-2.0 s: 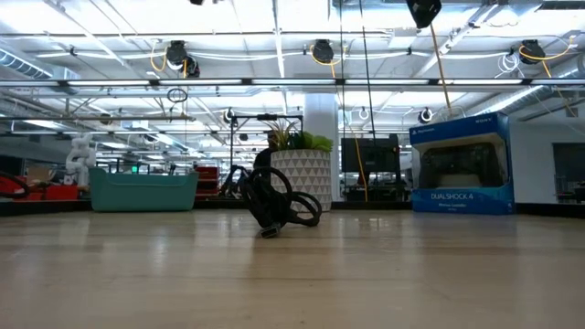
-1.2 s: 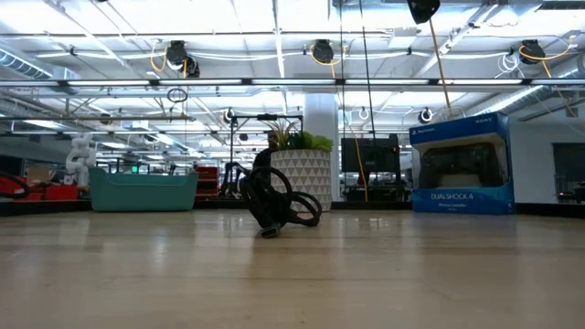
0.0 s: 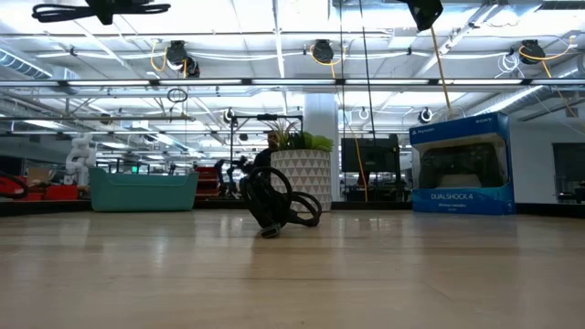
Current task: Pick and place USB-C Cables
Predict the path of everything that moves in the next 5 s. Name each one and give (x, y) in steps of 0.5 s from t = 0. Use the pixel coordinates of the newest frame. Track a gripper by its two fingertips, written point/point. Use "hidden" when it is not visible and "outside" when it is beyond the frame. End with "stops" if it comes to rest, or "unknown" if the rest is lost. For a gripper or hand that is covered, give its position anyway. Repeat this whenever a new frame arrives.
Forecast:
slim bundled black cable: (101, 11) (137, 44) (158, 79) (153, 98) (149, 124) (146, 150) (144, 165) hidden hidden hidden hidden
robot's left gripper: (106, 25)/(104, 22) (144, 56)/(143, 55) (164, 88)/(164, 87) (154, 100)/(155, 100) (142, 123)/(143, 123) (147, 153)/(149, 154) (148, 178)/(149, 178) (155, 190)/(156, 190) (152, 190)/(157, 191) (151, 179)/(156, 180) (143, 154)/(147, 154)

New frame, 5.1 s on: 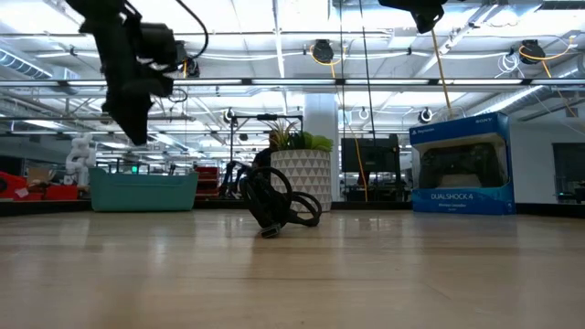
robot's left gripper: (141, 144)/(145, 143) (128, 82)/(131, 78) (120, 31)/(120, 22) outside outside (151, 16)/(142, 4) (165, 28)/(159, 16) stops
robot's right gripper: outside outside outside outside/(384, 1) outside/(385, 3) outside/(372, 3) (326, 18)/(326, 30) (301, 85)/(302, 92) (301, 157)/(301, 163) (301, 180)/(299, 188) (304, 193)/(302, 198)

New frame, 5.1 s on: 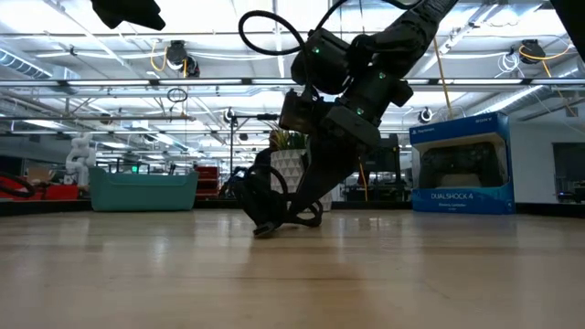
looped black cable bundle: (272, 201) (270, 177) (295, 88) (352, 14) (395, 0) (384, 1) (365, 5) (351, 10) (339, 15) (328, 20) (329, 20)
robot's left gripper: (164, 28)/(158, 16) (164, 28)/(158, 16) (170, 19)/(164, 6) (170, 19)/(164, 6) (170, 19)/(165, 6) outside outside outside outside (301, 7)/outside outside
robot's right gripper: (304, 194)/(302, 197) (306, 167)/(306, 167) (327, 84)/(327, 85) (370, 18)/(370, 19) outside (399, 1)/(400, 2) (387, 8)/(387, 9) (376, 16)/(377, 17) (366, 19)/(367, 19) (363, 30)/(364, 30) (364, 31)/(364, 31)

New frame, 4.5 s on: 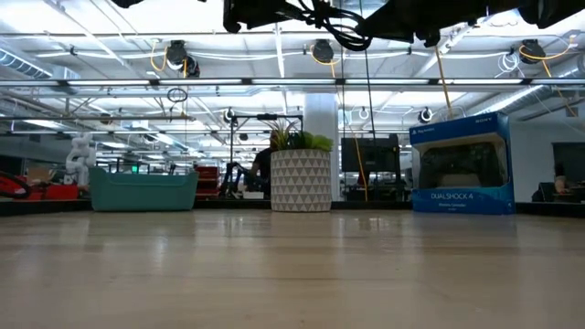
looped black cable bundle: (328, 20) (329, 20) (331, 20) (317, 12) (300, 1) hidden hidden hidden (155, 66) (160, 80) (161, 96)
robot's left gripper: (301, 7)/outside outside outside outside outside outside outside outside (154, 33)/(155, 32) (165, 63)/(166, 64) (166, 76)/(167, 76)
robot's right gripper: (363, 30)/(364, 30) (364, 31)/(364, 31) (362, 28)/(365, 30) (370, 10)/(375, 19) outside/(398, 1) outside stops

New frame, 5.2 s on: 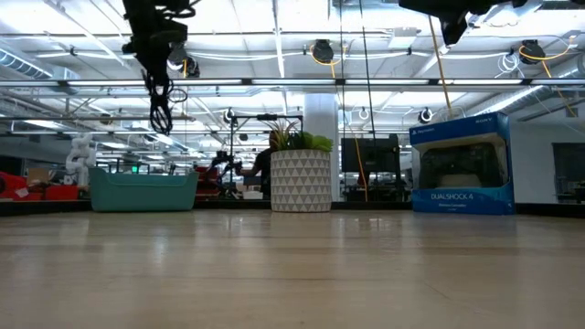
looped black cable bundle: (159, 100) (161, 119) (167, 138) (172, 156) hidden hidden hidden hidden hidden hidden hidden
robot's left gripper: (162, 82)/(163, 82) (163, 110)/(164, 110) (169, 111)/(170, 111) (175, 136)/(176, 136) (170, 148)/(174, 149) (147, 151)/(154, 155) (157, 115)/(161, 115) (155, 59)/(155, 58) (160, 18)/(160, 18) (147, 45)/(147, 44) (140, 70)/(140, 70)
robot's right gripper: outside (405, 7)/(405, 7) (406, 8)/(406, 8) (406, 8)/(406, 8) (405, 8)/(405, 8) (405, 8)/(405, 8) (405, 8)/(405, 8) (405, 8)/(405, 8) (405, 8)/(405, 8) (405, 16)/(405, 16) (415, 53)/(415, 53)

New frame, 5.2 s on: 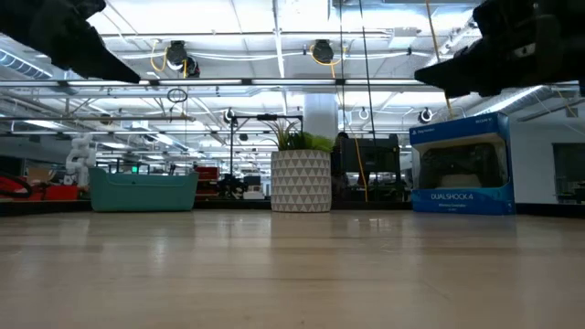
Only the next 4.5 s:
robot's left gripper: (141, 80)/(141, 79) (144, 91)/(144, 90) (134, 91)/(134, 91) (129, 89)/(129, 89) stops
robot's right gripper: (418, 64)/(418, 64) (414, 88)/(414, 88) (418, 94)/(418, 94) (420, 80)/(420, 80) (427, 77)/(427, 77) (434, 78)/(434, 78) (441, 81)/(441, 81) (448, 80)/(448, 80) (447, 90)/(447, 90) (452, 90)/(452, 90)

